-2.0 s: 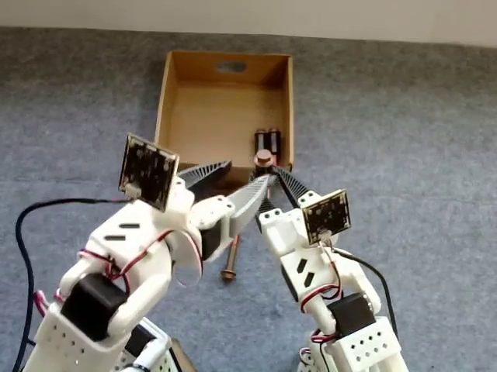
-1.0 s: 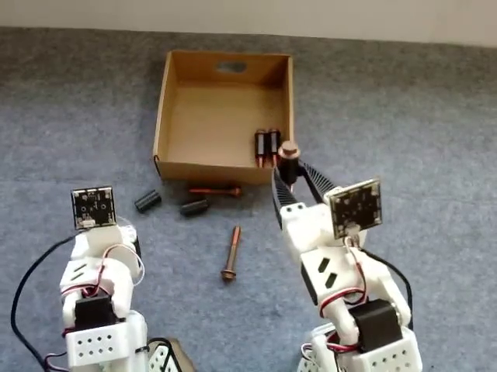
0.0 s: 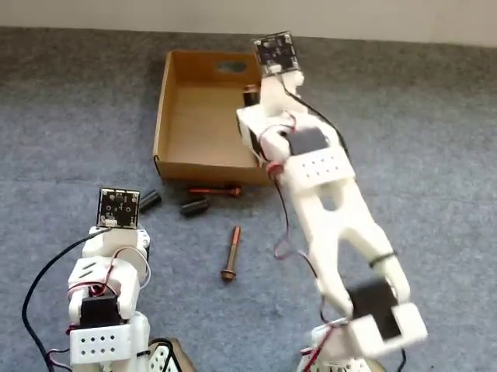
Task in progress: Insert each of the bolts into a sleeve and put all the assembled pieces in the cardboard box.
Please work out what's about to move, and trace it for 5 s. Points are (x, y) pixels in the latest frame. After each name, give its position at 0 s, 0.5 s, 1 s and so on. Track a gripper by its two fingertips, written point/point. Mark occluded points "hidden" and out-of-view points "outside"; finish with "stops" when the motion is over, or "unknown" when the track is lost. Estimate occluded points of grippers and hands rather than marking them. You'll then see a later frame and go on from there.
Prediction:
copper bolt: (252, 106) (246, 122) (245, 135) (244, 145) (245, 146) (245, 148) (245, 148) (245, 148) (245, 148) hidden (245, 148)
black sleeve: (252, 103) (245, 119) (245, 131) (244, 141) (245, 142) (245, 144) (245, 144) (245, 144) (245, 144) hidden (245, 144)
right gripper: (245, 109)/(262, 105) (238, 121)/(254, 119) (237, 133)/(253, 131) (236, 143)/(252, 142) (236, 143)/(253, 141) (235, 143)/(255, 141) (246, 125)/(266, 123) (254, 113)/(274, 111) (234, 129)/(255, 124) (209, 160)/(228, 150) (203, 207)/(218, 191)

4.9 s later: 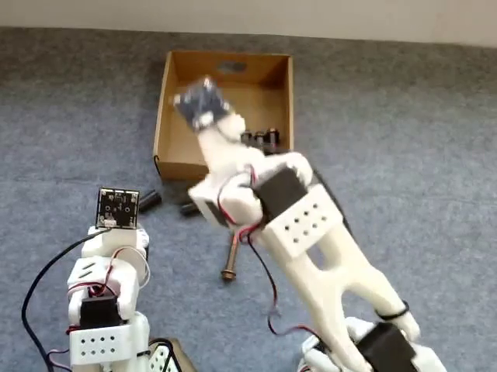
left gripper: (120, 239)/(134, 239) (108, 240)/(121, 239) (95, 241)/(108, 239) stops
right gripper: (204, 203)/(220, 187) (199, 224)/(212, 207) (193, 245)/(204, 227) (182, 235)/(192, 217) (189, 226)/(199, 208) (188, 219)/(198, 201) (188, 215)/(197, 199) (189, 212)/(197, 199) (232, 222)/(244, 211) (275, 231)/(290, 224) (284, 238)/(301, 232)

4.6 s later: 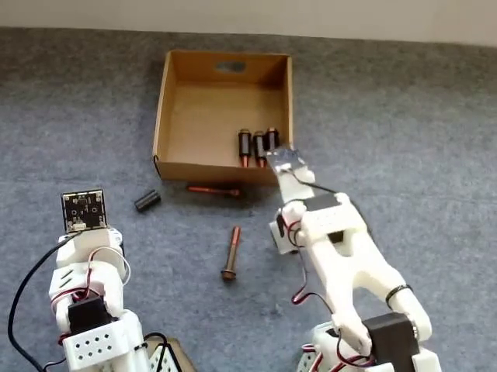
black sleeve: hidden hidden hidden hidden hidden (290, 246) (302, 230) stops
left gripper: (95, 241)/(108, 239) (95, 241)/(108, 239) (95, 241)/(108, 239) (98, 241)/(111, 240) (104, 242)/(117, 242) (111, 244)/(124, 244) (119, 244)/(132, 246) (120, 229)/(135, 232) (175, 238)/(191, 246) (210, 246)/(227, 256) (216, 251)/(233, 260)
right gripper: (283, 232)/(300, 226) (285, 240)/(301, 233) (286, 247)/(302, 240) (285, 251)/(302, 244) (283, 253)/(301, 245) (280, 251)/(300, 244) (291, 233)/(312, 229) stops

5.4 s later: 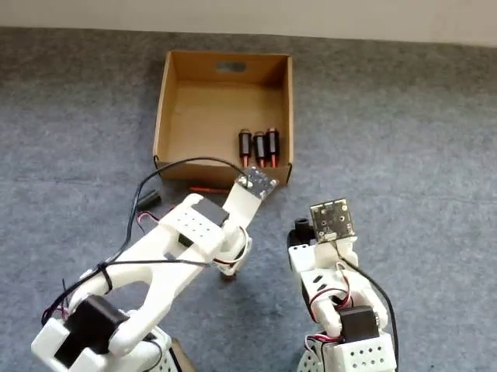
copper bolt: (231, 254) (217, 257) (203, 259) (191, 261) (191, 261) (191, 261) (191, 259) (191, 253) (191, 247) (191, 244) (191, 239)
left gripper: (220, 254)/(237, 263) (207, 254)/(219, 265) (194, 253)/(201, 267) (184, 252)/(188, 268) (182, 251)/(188, 266) (177, 256)/(190, 265) (174, 258)/(191, 261) (174, 250)/(192, 251) (173, 248)/(192, 248) (169, 247)/(187, 245) (168, 239)/(186, 235)

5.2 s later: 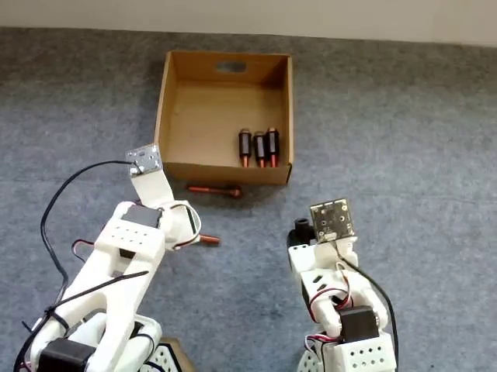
copper bolt: (191, 237) (191, 238) (191, 239) (190, 240) (191, 236) (192, 231) (192, 230) (192, 230) (193, 228) stops
left gripper: (169, 235)/(187, 229) (172, 237)/(190, 232) (172, 238)/(189, 232) (171, 239)/(189, 233) (172, 235)/(189, 229) (172, 231)/(189, 225) (174, 226)/(192, 220) (173, 233)/(191, 226) (174, 230)/(191, 222) stops

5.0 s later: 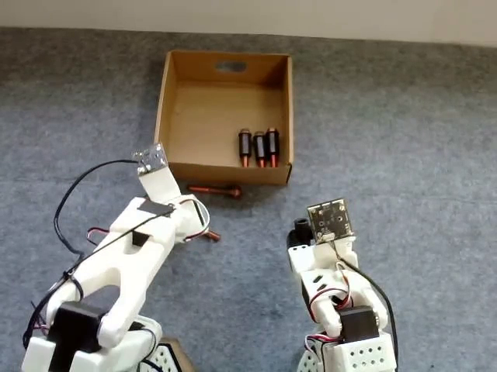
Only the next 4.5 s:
black sleeve: (303, 230) (303, 230) (303, 230) (303, 230) (303, 230) (303, 230) (305, 222) (299, 190) (261, 193) (261, 190)
copper bolt: (193, 226) (183, 235) (177, 245) (176, 250) (176, 250) (176, 249) (172, 244) hidden (197, 156) (232, 157)
left gripper: (174, 228)/(190, 222) (175, 230)/(188, 228) (177, 232)/(187, 235) (176, 236)/(186, 240) (178, 234)/(187, 237) (180, 232)/(188, 236) (175, 226)/(183, 230) (174, 188)/(184, 191) (192, 142)/(209, 145) (227, 143)/(245, 144)
right gripper: (292, 232)/(313, 229) (292, 232)/(313, 229) (292, 232)/(313, 229) (292, 232)/(313, 229) (292, 232)/(313, 229) (292, 232)/(313, 229) (294, 223)/(315, 219) (287, 189)/(309, 182) (250, 194)/(270, 184) (250, 191)/(270, 181)

